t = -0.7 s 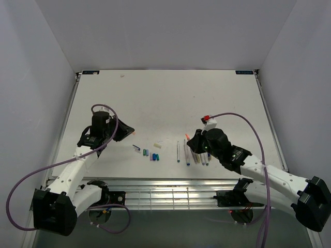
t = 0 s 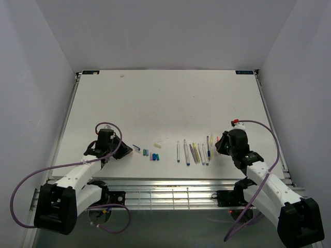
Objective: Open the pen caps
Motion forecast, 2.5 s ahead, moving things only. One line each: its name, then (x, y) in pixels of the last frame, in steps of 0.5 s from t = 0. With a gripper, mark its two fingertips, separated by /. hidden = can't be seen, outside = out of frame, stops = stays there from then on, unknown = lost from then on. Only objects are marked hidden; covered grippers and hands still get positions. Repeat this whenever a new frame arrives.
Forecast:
robot's left gripper: (130, 150)/(131, 149) (132, 151)/(133, 150) (131, 152)/(136, 147) (130, 153)/(136, 147) (129, 153)/(137, 146) (131, 155)/(140, 145)
robot's right gripper: (217, 144)/(218, 144) (219, 146)/(220, 146) (214, 144)/(217, 145) (213, 143)/(220, 145) (212, 144)/(226, 148) (210, 144)/(223, 148)

